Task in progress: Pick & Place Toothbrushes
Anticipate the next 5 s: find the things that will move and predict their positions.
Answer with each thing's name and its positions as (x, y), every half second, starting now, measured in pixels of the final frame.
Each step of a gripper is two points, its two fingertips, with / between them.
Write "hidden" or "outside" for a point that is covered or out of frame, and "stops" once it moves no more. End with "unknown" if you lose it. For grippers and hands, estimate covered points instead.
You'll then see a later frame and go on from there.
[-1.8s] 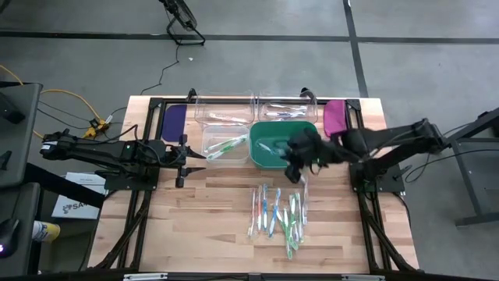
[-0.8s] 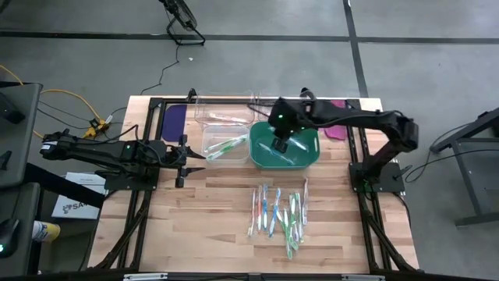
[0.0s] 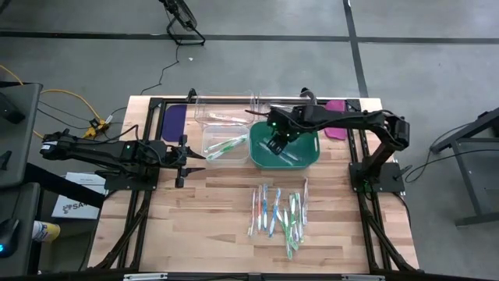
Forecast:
purple wrapped toothbrush: (305, 201) (305, 201) (305, 201) (305, 201) (305, 201) (305, 201) (305, 201) (305, 201) (307, 208) (306, 209) (293, 184)
robot's right gripper: (278, 142)/(283, 137) (288, 155)/(294, 151) (300, 184)/(308, 181) (303, 187)/(312, 186) (303, 186)/(311, 186) (302, 185)/(310, 185) (304, 196)/(312, 196) (303, 197)/(311, 196) (307, 205)/(313, 204) (307, 212)/(308, 212) (287, 180)/(288, 180)

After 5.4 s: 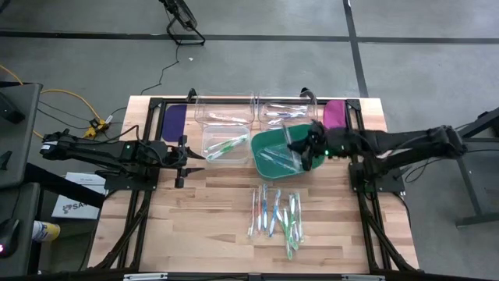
purple wrapped toothbrush: (291, 148) (288, 130) (285, 113) stops
robot's right gripper: (288, 145)/(288, 145) (289, 115)/(290, 115) (285, 105)/(285, 104) (288, 108)/(287, 107) (287, 110)/(287, 104) (295, 114)/(301, 105) (301, 140)/(309, 135) (304, 177)/(313, 173) (303, 200)/(311, 197) (298, 216)/(307, 213) (299, 216)/(308, 214)

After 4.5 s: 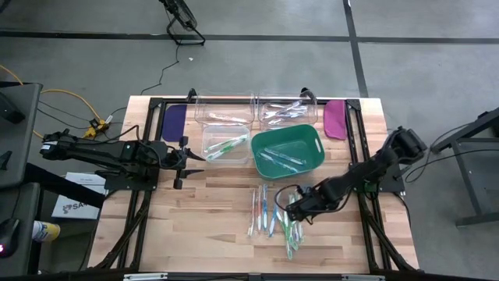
green wrapped toothbrush: (299, 217) (304, 217) (308, 218) (312, 218) (297, 206) (276, 181) (255, 155) (244, 150) (242, 151) (239, 149) (234, 146)
robot's left gripper: (205, 161)/(204, 170) (205, 161)/(204, 170) (205, 161)/(204, 170) (205, 161)/(204, 170) (208, 158)/(207, 167) (214, 157)/(213, 166) (224, 158)/(223, 166) (237, 158)/(237, 167) (242, 159)/(241, 168) (241, 162)/(241, 164) (238, 162)/(238, 163)
robot's right gripper: (299, 215)/(308, 212) (298, 216)/(308, 214) (310, 215)/(319, 213) (313, 217)/(313, 217) (296, 205)/(297, 205) (260, 180)/(260, 180) (248, 151)/(248, 150) (243, 151)/(243, 150) (240, 153)/(240, 152) (240, 154)/(240, 153) (245, 160)/(247, 152)

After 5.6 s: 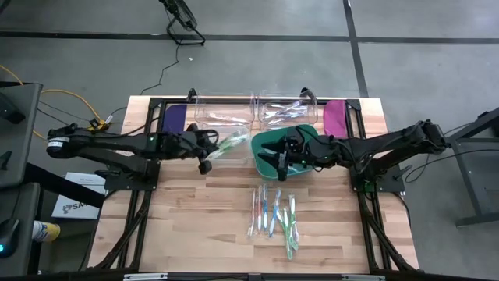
green wrapped toothbrush: (292, 217) (292, 217) (292, 217) (292, 217) (292, 217) (292, 217) (292, 217) (291, 216) (287, 212) (285, 205) (268, 178)
robot's left gripper: (218, 146)/(218, 147) (219, 146)/(219, 146) (218, 151)/(218, 152) (217, 148)/(220, 154) (221, 137)/(223, 145) (221, 133)/(223, 141) (221, 133)/(223, 141) (220, 133)/(223, 141) (220, 133)/(223, 141) (222, 137)/(223, 145) (230, 142)/(230, 150)
robot's right gripper: (259, 154)/(262, 146) (259, 155)/(263, 146) (259, 154)/(263, 145) (260, 154)/(263, 146) (273, 173)/(279, 169) (284, 193)/(292, 192) (287, 210)/(297, 209) (291, 211)/(297, 210) (294, 211)/(294, 211) (291, 201)/(291, 201) (266, 177)/(266, 177)

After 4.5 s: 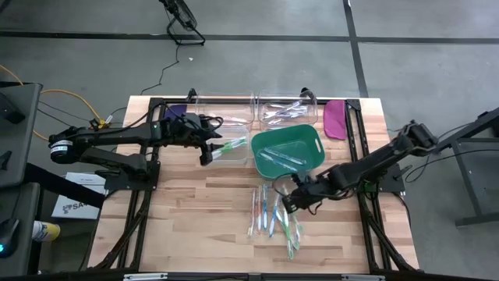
green wrapped toothbrush: (285, 205) (268, 178) (253, 153) (247, 142) (242, 142) (242, 143) (242, 143) (240, 145) (231, 141) (225, 138) (226, 138)
robot's left gripper: (222, 137)/(223, 145) (230, 142)/(230, 150) (237, 139)/(236, 150) (241, 136)/(239, 147) (243, 142)/(240, 153) (244, 142)/(242, 152) (245, 147)/(244, 150) (243, 151)/(243, 152) (226, 144)/(226, 145) (218, 143)/(218, 144) (215, 139)/(215, 140)
robot's right gripper: (291, 201)/(291, 201) (266, 177)/(266, 177) (255, 147)/(256, 147) (248, 139)/(248, 139) (245, 136)/(245, 136) (244, 136)/(244, 136) (244, 137)/(244, 136) (245, 140)/(246, 137) (248, 150)/(250, 143) stops

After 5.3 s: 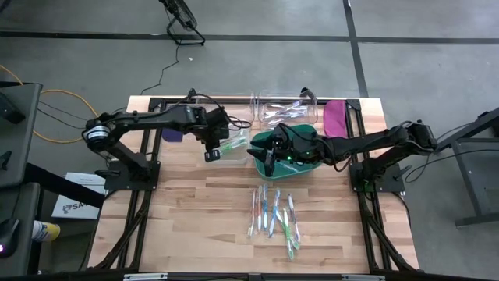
purple wrapped toothbrush: (295, 219) (295, 219) (295, 219) (295, 219) (295, 219) (295, 219) (295, 219) (296, 219) (303, 216) (299, 188) (294, 160)
robot's left gripper: (218, 144)/(219, 145) (220, 148)/(220, 149) (220, 145)/(221, 151) (220, 131)/(221, 139) (221, 123)/(222, 131) stops
robot's right gripper: (248, 150)/(251, 143) (248, 151)/(251, 144) (249, 152)/(252, 146) (259, 174)/(263, 171) (286, 195)/(293, 192) (291, 200)/(299, 198) (288, 203)/(295, 201) (290, 204)/(296, 203) (295, 205)/(296, 205) (292, 171)/(292, 171) (285, 144)/(285, 143)

